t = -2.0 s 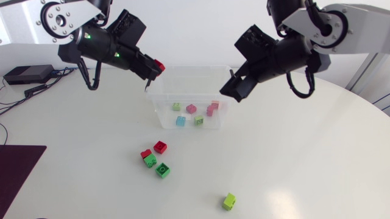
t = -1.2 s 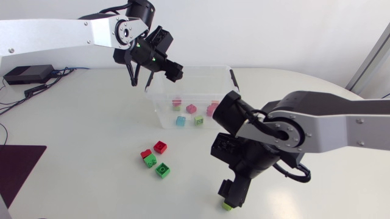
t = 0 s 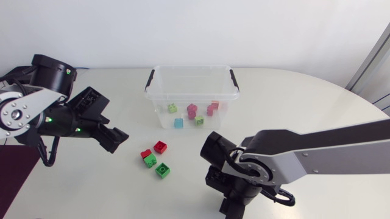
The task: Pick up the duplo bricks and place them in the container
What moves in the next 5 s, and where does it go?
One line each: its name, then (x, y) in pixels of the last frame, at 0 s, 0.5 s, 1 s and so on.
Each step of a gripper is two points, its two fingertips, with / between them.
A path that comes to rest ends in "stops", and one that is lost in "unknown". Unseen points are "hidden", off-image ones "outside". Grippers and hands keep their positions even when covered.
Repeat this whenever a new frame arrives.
lime green duplo brick: hidden (235, 190) (217, 159) (204, 106) (208, 115) hidden hidden hidden hidden hidden (208, 116)
red duplo brick: (146, 155) (146, 155) (146, 155) (145, 152) (142, 125) hidden hidden hidden hidden hidden hidden
green duplo brick: (163, 170) (163, 170) (163, 170) (163, 170) (163, 170) (163, 170) (163, 170) (163, 171) (163, 171) (170, 160) (179, 147)
robot's left gripper: (110, 124)/(129, 141) (130, 143)/(145, 161) (136, 147)/(150, 166) (147, 153)/(151, 158) (139, 132)/(142, 137) (159, 88)/(163, 92) (171, 77)/(176, 80) (145, 64)/(163, 73) (104, 74)/(125, 83) (89, 102)/(111, 115) (108, 131)/(124, 149)
robot's right gripper: (230, 213)/(234, 202) (237, 203)/(241, 191) (218, 172)/(223, 161) (202, 113)/(210, 107) (203, 89)/(210, 85) (197, 85)/(215, 74) (175, 153)/(192, 130) (161, 179)/(176, 158) (156, 186)/(171, 167) (159, 181)/(166, 172) (176, 154)/(183, 147)

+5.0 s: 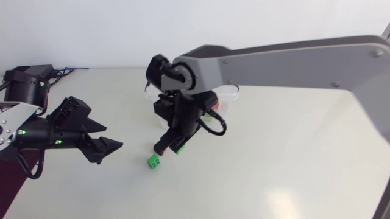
green duplo brick: (179, 147) (197, 107) (215, 68) (208, 83) (199, 122) stops
green duplo brick: (154, 161) (154, 161) (154, 160) (155, 144) (156, 85) (172, 77) (181, 116) stops
red duplo brick: (160, 147) (160, 147) (160, 147) (160, 147) (160, 147) (160, 147) (160, 147) (160, 147) (160, 147) hidden (162, 90)
robot's left gripper: (108, 131)/(124, 149) (136, 155)/(149, 175) (149, 156)/(160, 171) (152, 153)/(156, 158) (156, 90)/(161, 94) (171, 81)/(175, 84) (158, 78)/(177, 88) (140, 119)/(159, 134) (149, 136)/(165, 151) (159, 148)/(164, 154) (153, 104)/(161, 109)
robot's right gripper: (176, 154)/(183, 147) (200, 110)/(208, 105) (214, 68)/(222, 65) (205, 84)/(212, 81) (203, 85)/(220, 79) (226, 101)/(247, 90) (246, 133)/(268, 117) (263, 137)/(287, 120) (284, 136)/(312, 121) (294, 136)/(325, 122) (304, 134)/(338, 121)

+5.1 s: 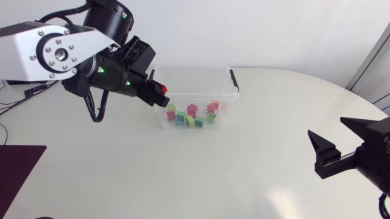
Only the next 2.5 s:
red duplo brick: (162, 90) (170, 80) (169, 97) (168, 115) (168, 119) (168, 119)
robot's left gripper: (155, 93)/(163, 98) (163, 83)/(172, 87) (130, 71)/(154, 79) (67, 91)/(100, 101) (47, 115)/(84, 123) (49, 132)/(84, 136)
robot's right gripper: (303, 135)/(337, 122) (299, 141)/(332, 130) (300, 146)/(336, 134) (301, 148)/(338, 137) (301, 146)/(338, 136) (303, 138)/(338, 136)

